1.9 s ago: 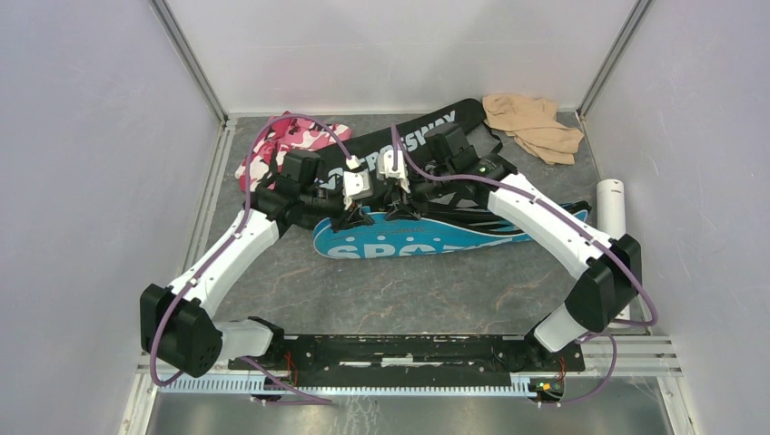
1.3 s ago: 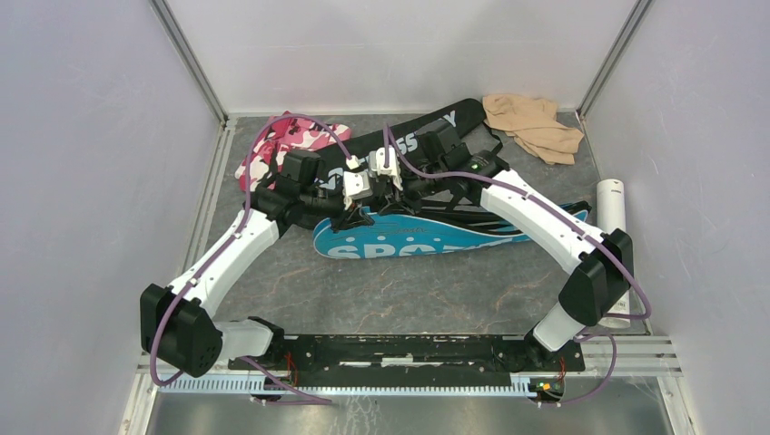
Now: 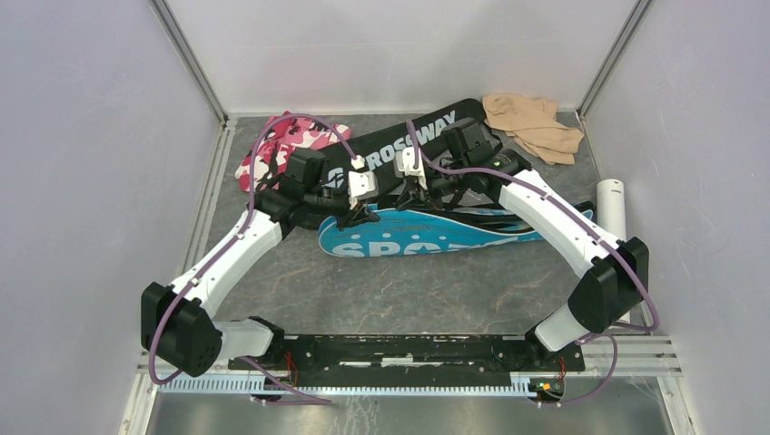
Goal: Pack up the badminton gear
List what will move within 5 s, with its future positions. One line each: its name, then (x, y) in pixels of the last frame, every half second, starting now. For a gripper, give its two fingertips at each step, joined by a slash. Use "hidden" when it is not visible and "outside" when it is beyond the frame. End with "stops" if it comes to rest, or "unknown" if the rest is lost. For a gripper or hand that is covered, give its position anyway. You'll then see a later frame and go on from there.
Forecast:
blue SPORT racket bag: (446, 230) (433, 228) (427, 228) (431, 229) (433, 230) stops
robot's left gripper: (377, 212)/(378, 217) (377, 212)/(378, 216) (366, 212)/(367, 216) (366, 214)/(367, 218) (367, 215)/(367, 219) (367, 216)/(368, 220) (367, 216)/(368, 220) (367, 216)/(367, 220) (365, 214)/(365, 218) (366, 211)/(366, 216) (358, 209)/(358, 214)
robot's right gripper: (399, 205)/(399, 203) (416, 205)/(416, 204) (450, 213)/(450, 210) (407, 205)/(408, 190) (400, 208)/(401, 194) (400, 214)/(399, 202) (398, 217)/(397, 207) (398, 211)/(398, 211) (401, 211)/(401, 211) (405, 210)/(405, 210) (432, 209)/(432, 209)

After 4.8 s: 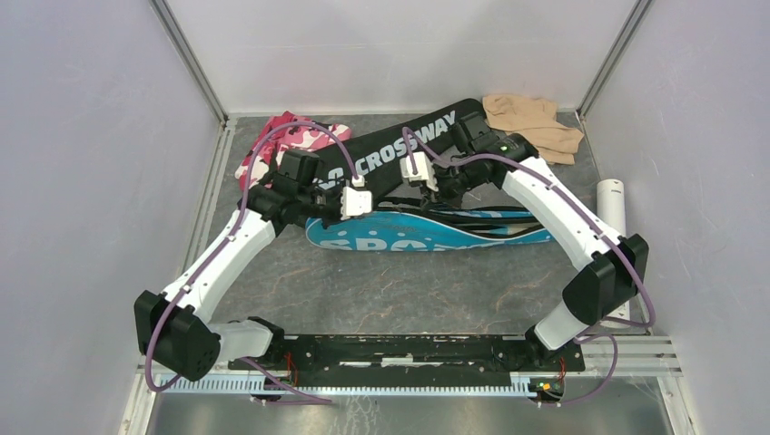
robot's right gripper: (420, 208)/(420, 208) (423, 215)/(422, 208) (395, 222)/(394, 203) (393, 216)/(393, 206) (394, 219)/(394, 207) (394, 216)/(394, 210) (397, 211)/(397, 211) (399, 210)/(399, 210) (403, 208)/(403, 208) (407, 213)/(407, 213) (412, 209)/(412, 209)

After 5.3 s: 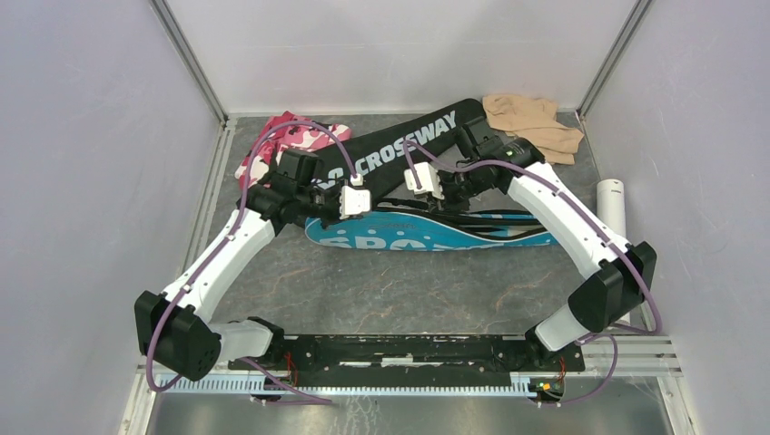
blue SPORT racket bag: (434, 225) (424, 224) (406, 225) (394, 225) (388, 224) (392, 217) (385, 222) stops
white shuttlecock tube: (614, 254) (614, 254) (614, 254) (614, 254) (614, 254) (614, 254) (614, 254) (614, 254) (613, 254) (605, 251) (561, 232)
robot's left gripper: (361, 211)/(361, 215) (355, 206)/(355, 210) (328, 206)/(328, 210) (309, 205)/(309, 208) (311, 202)/(311, 205) (322, 199)/(324, 201) (311, 209)/(319, 215) (272, 171)/(300, 189) (283, 162)/(312, 179) stops
robot's right gripper: (431, 209)/(431, 209) (471, 212)/(471, 212) (510, 212)/(510, 212) (550, 214)/(550, 214) (555, 227)/(555, 227) (543, 202)/(557, 177) (514, 202)/(527, 177) (534, 195)/(564, 174) (595, 233)/(633, 224) (594, 260)/(621, 255) (557, 242)/(574, 235)

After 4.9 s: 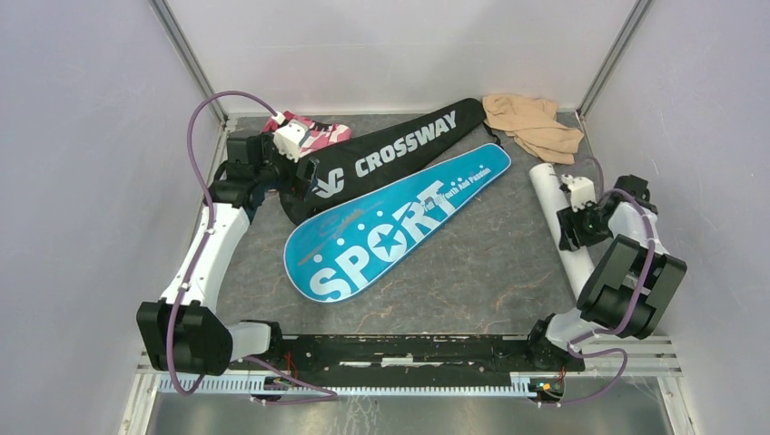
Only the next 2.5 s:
white shuttlecock tube: (567, 234) (523, 220) (501, 216) stops
robot's left gripper: (288, 164)/(316, 181) (288, 163)/(317, 180) (289, 166)/(317, 183) (277, 164)/(309, 176) (273, 157)/(308, 168) (269, 156)/(305, 167)
robot's right gripper: (563, 244)/(580, 237) (517, 225)/(535, 226) (490, 223)/(513, 223) (515, 189)/(546, 175) (527, 174)/(564, 155) (527, 175)/(565, 156)

